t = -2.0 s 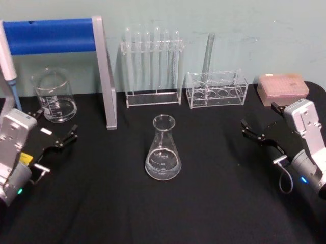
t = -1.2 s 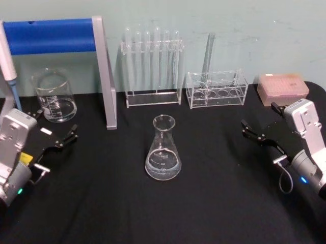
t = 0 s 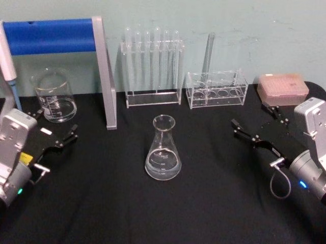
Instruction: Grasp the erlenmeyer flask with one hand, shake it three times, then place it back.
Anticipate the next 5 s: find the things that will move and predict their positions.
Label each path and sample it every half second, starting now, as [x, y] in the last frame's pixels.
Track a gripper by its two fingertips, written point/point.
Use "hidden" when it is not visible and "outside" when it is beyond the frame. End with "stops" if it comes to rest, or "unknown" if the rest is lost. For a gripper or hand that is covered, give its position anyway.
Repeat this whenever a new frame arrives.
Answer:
robot's right gripper: [235, 121]/[264, 105] [214, 133]/[240, 114] [193, 147]/[214, 125] [179, 151]/[199, 128] [166, 146]/[185, 123] [153, 142]/[172, 119] [148, 138]/[167, 116] [148, 138]/[167, 115] [151, 133]/[164, 119] [153, 131]/[162, 121] [151, 126]/[159, 116]

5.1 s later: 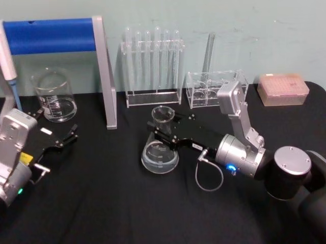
glass erlenmeyer flask: [161, 143] [157, 139] [152, 135] [131, 144] [112, 158] [120, 150] [156, 128] [178, 118] [185, 115] [143, 134] [115, 154]
robot's right gripper: [150, 123]/[159, 113] [150, 108]/[160, 98] [150, 108]/[160, 98] [118, 123]/[127, 112] [95, 139]/[103, 126] [100, 133]/[109, 120] [148, 102]/[159, 93] [187, 88]/[199, 82] [176, 91]/[188, 85] [128, 113]/[138, 104] [98, 133]/[108, 121]

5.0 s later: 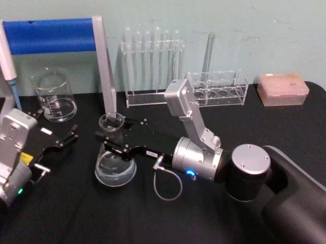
glass erlenmeyer flask: [115, 154] [145, 137] [175, 120] [178, 117] [162, 124] [132, 141] [115, 154] [125, 148] [162, 124] [183, 111] [179, 113]
robot's right gripper: [98, 133]/[108, 121] [126, 113]/[136, 103] [169, 93]/[181, 86] [185, 89]/[197, 83] [147, 103]/[159, 94] [113, 122]/[123, 111] [95, 137]/[104, 124] [109, 123]/[119, 111] [160, 92]/[172, 84] [187, 83]/[200, 77] [174, 89]/[186, 82]

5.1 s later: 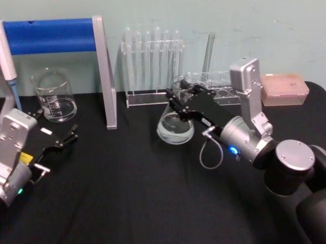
glass erlenmeyer flask: [178, 114] [163, 121] [154, 126] [152, 128] [148, 133] [146, 141] [146, 146] [146, 148] [146, 149] stops
robot's right gripper: [167, 91]/[179, 84] [146, 102]/[157, 93] [144, 103]/[155, 94] [142, 104]/[153, 95] [137, 113]/[147, 104] [135, 121]/[146, 112] [135, 126]/[144, 117] [135, 128]/[144, 119] [135, 129]/[144, 120] [131, 132]/[148, 116] [129, 135]/[151, 114]

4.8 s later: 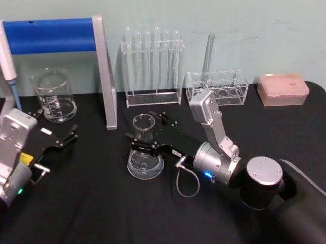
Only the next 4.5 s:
robot's right gripper: [129, 135]/[151, 114] [129, 137]/[150, 115] [140, 144]/[161, 122] [150, 151]/[170, 127] [174, 140]/[196, 118] [200, 110]/[227, 93] [198, 118]/[223, 96] stops

